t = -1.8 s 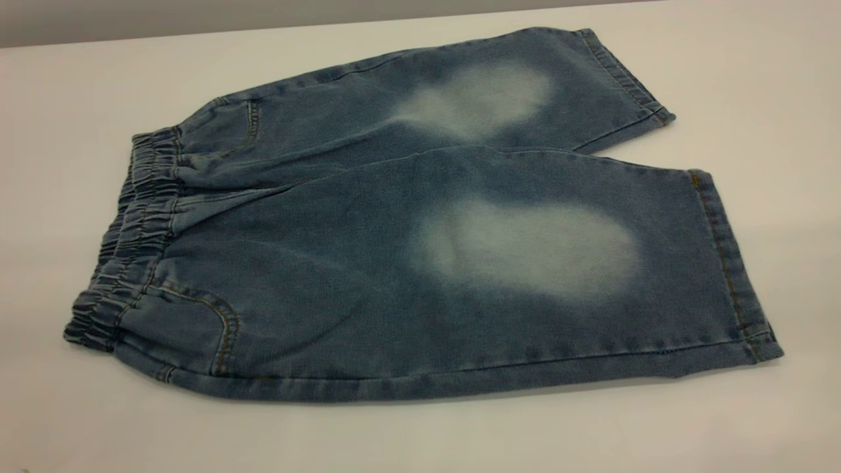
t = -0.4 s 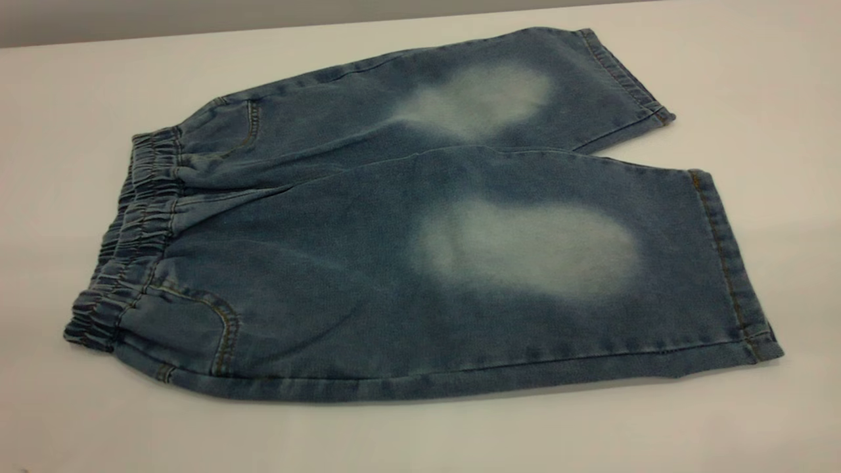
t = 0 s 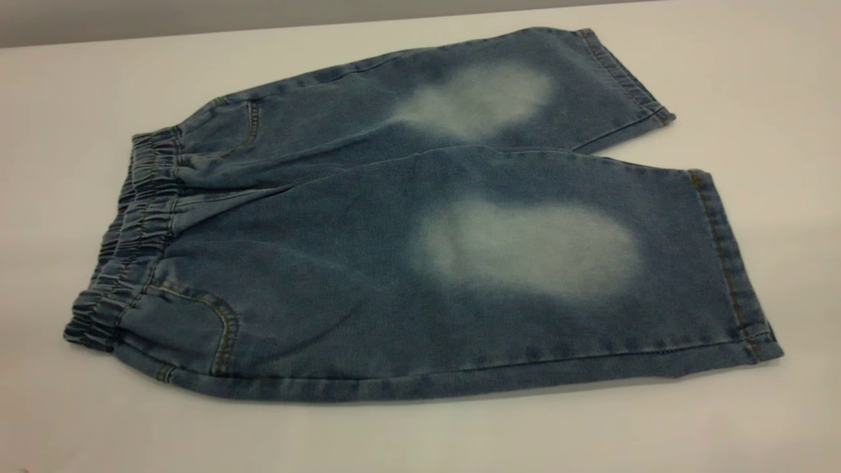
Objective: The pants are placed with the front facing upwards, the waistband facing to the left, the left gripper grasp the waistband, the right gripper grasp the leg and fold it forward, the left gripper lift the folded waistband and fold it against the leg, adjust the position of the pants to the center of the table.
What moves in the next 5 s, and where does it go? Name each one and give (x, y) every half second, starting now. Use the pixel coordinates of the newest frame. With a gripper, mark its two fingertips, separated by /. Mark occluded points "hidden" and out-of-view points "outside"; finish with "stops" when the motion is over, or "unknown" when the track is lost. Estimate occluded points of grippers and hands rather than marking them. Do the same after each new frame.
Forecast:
left gripper: outside outside outside outside outside (114, 291)/(38, 324) (121, 309)/(46, 344) (131, 310)/(58, 346) (145, 289)/(75, 325) (139, 295)/(89, 321) (126, 290)/(97, 306)
right gripper: outside outside outside outside outside (812, 109)/(840, 163) (812, 108)/(840, 161) (811, 106)/(840, 160) (809, 106)/(840, 160) (809, 109)/(840, 163) (805, 163)/(840, 218)

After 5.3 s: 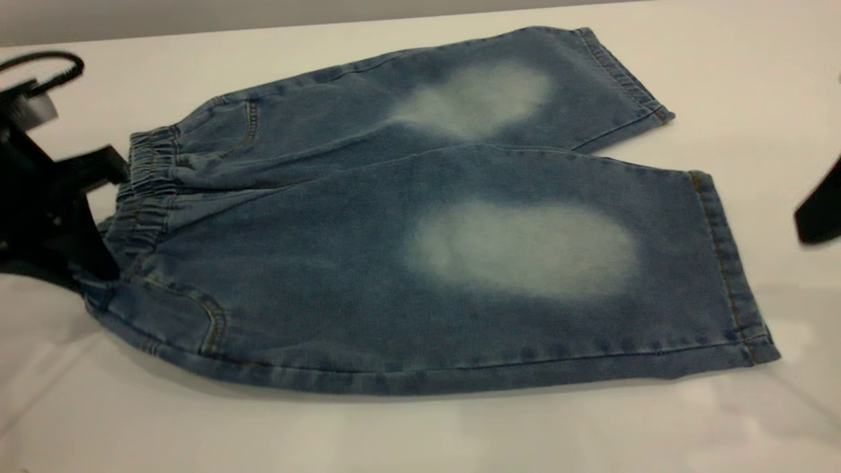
left gripper: (114, 276)/(87, 290) (123, 263)/(94, 278) (132, 250)/(102, 265) stops
right gripper: (802, 233)/(840, 289) (765, 305)/(828, 355) (729, 378)/(815, 422) (722, 348)/(802, 399) (731, 314)/(795, 377) (730, 316)/(784, 377) (724, 307)/(767, 359) (718, 300)/(753, 344) (717, 297)/(747, 342) (714, 303)/(744, 346) (711, 320)/(731, 348)

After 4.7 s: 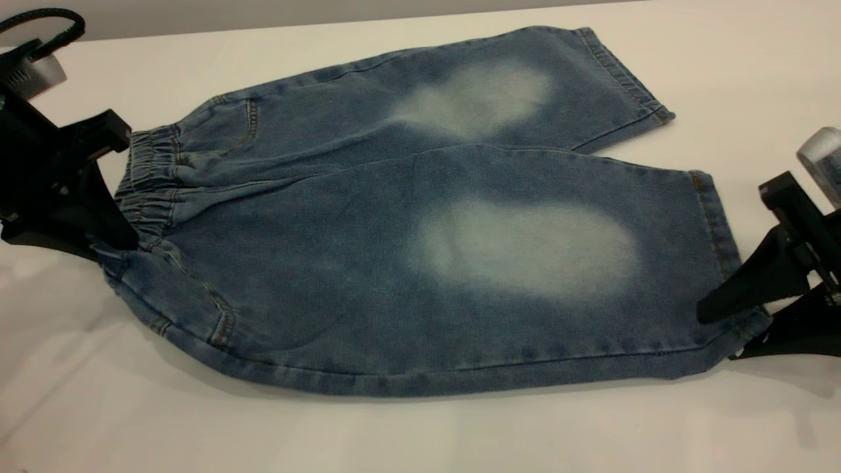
blue denim pants: (427, 223) (425, 224) (414, 228) (404, 220) (396, 194) (389, 167) (380, 158) (371, 150) (363, 143) (351, 140) (337, 141)
left gripper: (134, 244)/(104, 260) (134, 248)/(104, 264) (105, 249)/(73, 265) (81, 240)/(48, 256) (61, 219)/(33, 234) (42, 198)/(18, 213) (45, 176)/(21, 190) (51, 153)/(27, 168) (57, 130)/(33, 145) (50, 122)/(28, 137) (40, 106)/(20, 125)
right gripper: (702, 314)/(731, 355) (718, 323)/(731, 342) (725, 285)/(741, 307) (729, 264)/(746, 288) outside outside outside outside (591, 0)/(599, 0) (576, 3)/(585, 14) (575, 24)/(582, 38)

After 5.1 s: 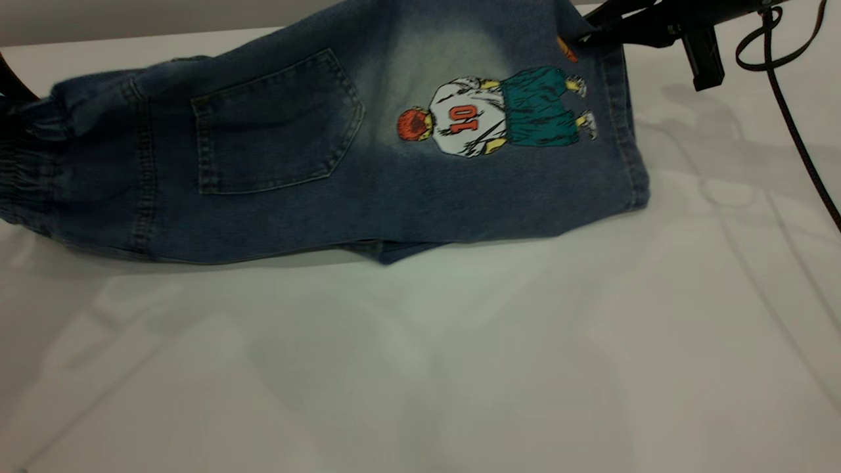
blue denim pants: (335, 142) (335, 148) (335, 154) (335, 160) (336, 166) stops
left gripper: (38, 102)/(18, 124) (40, 90)/(12, 130) (41, 78)/(5, 137) (42, 71)/(1, 141) outside outside outside outside (28, 201)/(0, 258) (40, 206)/(5, 263) (53, 200)/(19, 244)
right gripper: (576, 28)/(582, 42) (574, 28)/(581, 43) (572, 29)/(579, 44) (560, 24)/(569, 39) (535, 12)/(549, 27) (510, 0)/(530, 16) (502, 0)/(530, 28) (495, 0)/(528, 37) (497, 0)/(530, 37) (495, 0)/(527, 36) (472, 0)/(507, 48)

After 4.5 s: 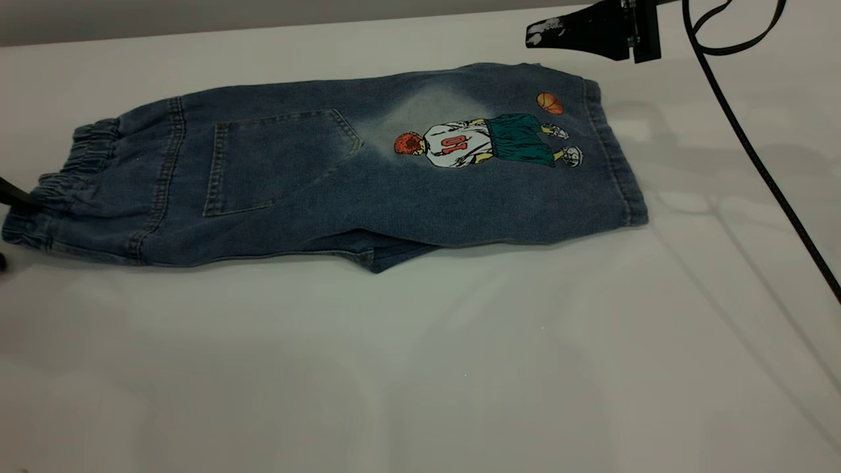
blue denim pants: (336, 171) (340, 171) (343, 171) (347, 171) (363, 171) (374, 165) (380, 155) (391, 156) (389, 158) (388, 160) (397, 160)
left gripper: (39, 206)/(4, 264) (52, 200)/(18, 245) (65, 194)/(33, 226) (78, 188)/(47, 207) (104, 144)/(68, 162) (118, 78)/(79, 96) (113, 17)/(74, 35) outside outside outside outside
right gripper: (495, 0)/(528, 35) (473, 0)/(508, 47) (450, 0)/(488, 59) (428, 0)/(467, 70) (364, 69)/(412, 126) (317, 133)/(371, 180) (297, 168)/(353, 212) (280, 168)/(335, 211) (295, 119)/(347, 169) (338, 87)/(388, 139) (426, 128)/(475, 159)

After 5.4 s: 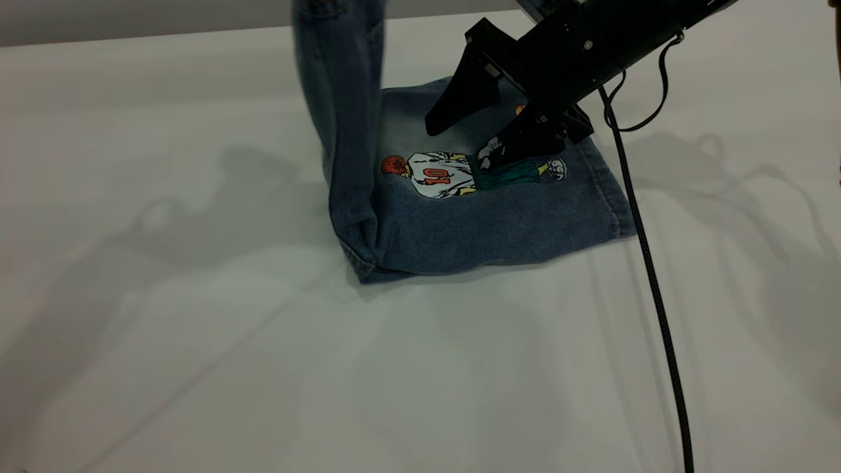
blue denim pants: (440, 158) (444, 159) (447, 160) (453, 164) (460, 167) (476, 172) (484, 175) (484, 175) (486, 177) (473, 208) (467, 220)
right gripper: (430, 129)/(480, 160) (434, 100)/(482, 134) (493, 36)/(536, 76) outside outside outside outside (420, 102)/(489, 87) (477, 158)/(545, 136) (481, 217)/(554, 198) (478, 191)/(550, 166)

